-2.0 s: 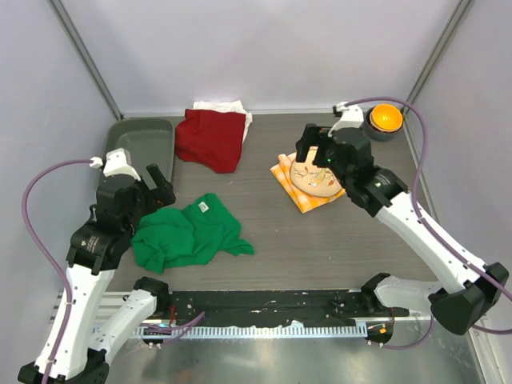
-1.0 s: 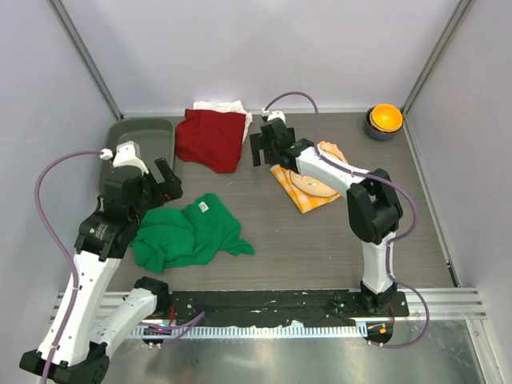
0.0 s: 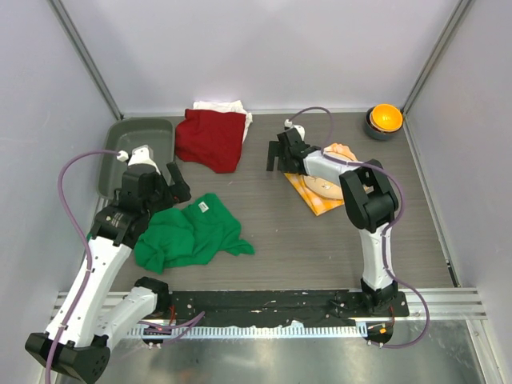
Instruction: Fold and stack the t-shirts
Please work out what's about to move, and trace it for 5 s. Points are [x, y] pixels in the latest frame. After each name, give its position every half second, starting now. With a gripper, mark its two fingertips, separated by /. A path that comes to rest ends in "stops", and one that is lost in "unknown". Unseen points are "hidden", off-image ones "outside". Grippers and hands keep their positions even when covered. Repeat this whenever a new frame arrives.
green t-shirt: [182, 234] [182, 234] [182, 234] [182, 234] [182, 234] [182, 234] [182, 234] [182, 234] [182, 234] [212, 218] [254, 197]
beige patterned plate: [330, 177] [365, 185] [384, 191] [388, 193] [395, 191] [403, 187] [408, 182] [404, 177] stops
orange checkered cloth: [327, 178] [362, 186] [380, 191] [385, 194] [391, 191] [397, 187] [402, 182] stops
robot's left gripper: [159, 196]/[188, 187] [161, 198]/[189, 188] [164, 197]/[191, 187] [164, 197]/[192, 187] [165, 200]/[193, 190] [164, 200]/[192, 191] [166, 201]/[194, 192] [177, 201]/[204, 192] [193, 213]/[214, 207] [220, 207]/[221, 207] [298, 165]/[298, 165]
robot's right gripper: [273, 168]/[296, 169] [312, 161]/[335, 169] [337, 157]/[358, 168] [330, 152]/[354, 164] [346, 201]/[370, 215] [355, 208]/[377, 223] [361, 188]/[382, 202] [330, 180]/[355, 188] [300, 186]/[328, 187] [306, 186]/[335, 188] [322, 177]/[353, 182]

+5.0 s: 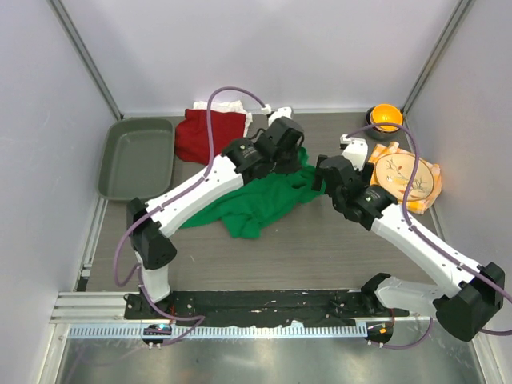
green t-shirt: [253, 197] [283, 208] [283, 208] [283, 208] [284, 208] [286, 206] [291, 205] [294, 205] [302, 213] [307, 215] [292, 184]
robot's left gripper: [297, 165]/[297, 165] [291, 242]/[319, 246] [255, 197]/[287, 197] [183, 204]/[214, 196] [172, 211]/[201, 201] [177, 213]/[201, 201] [189, 208]/[201, 201] [196, 202]/[196, 202] [177, 210]/[177, 210] [188, 228]/[188, 228] [206, 189]/[206, 189]
robot's right gripper: [322, 177]/[353, 182] [346, 177]/[378, 185] [345, 184]/[371, 195] [345, 191]/[361, 200] [350, 191]/[350, 191] [358, 174]/[358, 174] [353, 176]/[353, 177] [360, 175]/[360, 175] [367, 167]/[367, 167] [373, 165]/[374, 165] [341, 115]/[341, 115]

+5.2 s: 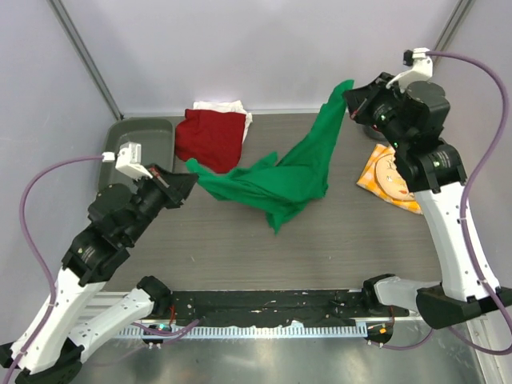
green t-shirt: [285, 170] [285, 182] [288, 195] [282, 202] [280, 205] [280, 205] [280, 205] [280, 205] [280, 204] [277, 194] [280, 168]
robot's left gripper: [197, 173]/[197, 173] [210, 243]/[232, 236] [222, 198]/[245, 192] [253, 157]/[274, 153] [263, 159]/[275, 159] [262, 162]/[275, 163] [262, 163]/[275, 165] [270, 163]/[282, 166] [272, 163]/[276, 164] [260, 173]/[260, 173] [228, 102]/[229, 102]
robot's right gripper: [347, 93]/[347, 93] [358, 115]/[358, 115] [360, 121]/[360, 121] [348, 144]/[349, 144] [343, 151]/[343, 151] [342, 150]/[342, 150] [342, 152]/[342, 152] [342, 153]/[343, 153] [342, 154]/[342, 154] [345, 148]/[345, 148] [363, 84]/[364, 84]

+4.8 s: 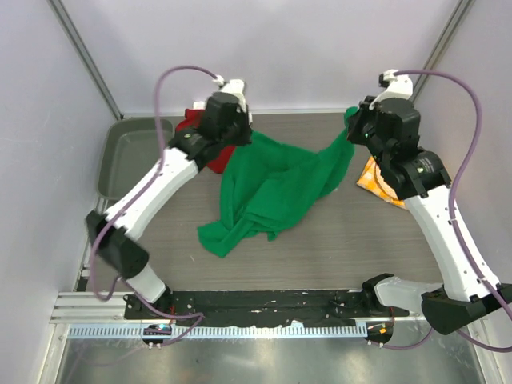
green t-shirt: [275, 182] [287, 148] [277, 149] [299, 214] [276, 200] [267, 180] [260, 181] stops
robot's left gripper: [251, 132]/[251, 132] [186, 96]/[186, 96] [80, 65]/[80, 65] [195, 110]/[195, 110] [190, 128]/[191, 128] [186, 94]/[186, 94] [172, 104]/[196, 94] [166, 141]/[192, 128] [165, 218]/[191, 206] [162, 221]/[183, 205] [165, 218]/[180, 203]
robot's right gripper: [350, 118]/[350, 118] [383, 64]/[383, 64] [483, 23]/[483, 23] [358, 71]/[358, 71] [342, 114]/[342, 114] [338, 87]/[338, 87] [326, 90]/[351, 96] [314, 112]/[344, 117] [302, 185]/[329, 185] [295, 197]/[320, 196] [292, 198]/[317, 196]

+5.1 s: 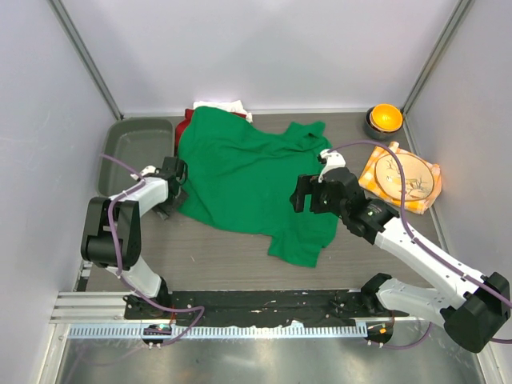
robot's left gripper: [166, 216]/[178, 204] [169, 217]/[169, 217] [169, 220]/[169, 220] [167, 219]/[168, 219] [167, 220]/[167, 220] [172, 220]/[172, 220] [180, 230]/[180, 230] [176, 227]/[176, 227] [185, 216]/[185, 216] [185, 211]/[185, 211] [183, 207]/[183, 207]
robot's right gripper: [291, 199]/[316, 196] [294, 218]/[317, 217] [303, 256]/[321, 257] [308, 265]/[323, 267] [307, 258]/[311, 259] [321, 247]/[321, 247] [347, 222]/[347, 222] [370, 215]/[370, 215] [354, 204]/[354, 204] [346, 187]/[346, 187] [338, 176]/[338, 176]

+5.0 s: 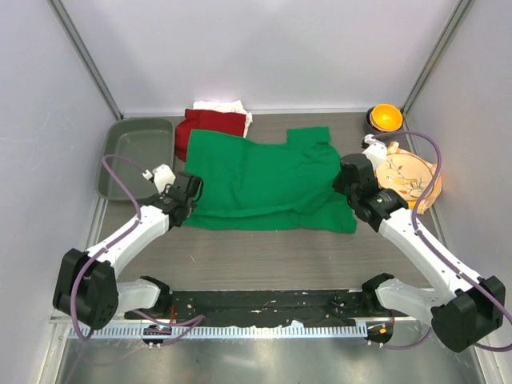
robot's left gripper: [182, 207]/[182, 207] [189, 201]/[189, 201] [170, 212]/[191, 196] [166, 218]/[187, 199] [165, 220]/[186, 202] stops
robot's right gripper: [340, 176]/[340, 176] [333, 170]/[333, 170] [310, 158]/[334, 167] [305, 181]/[327, 191] [292, 195]/[311, 204] [297, 199]/[307, 204] [304, 207]/[313, 212] [304, 209]/[310, 211] [304, 204]/[306, 205] [301, 194]/[301, 194] [282, 157]/[294, 162]

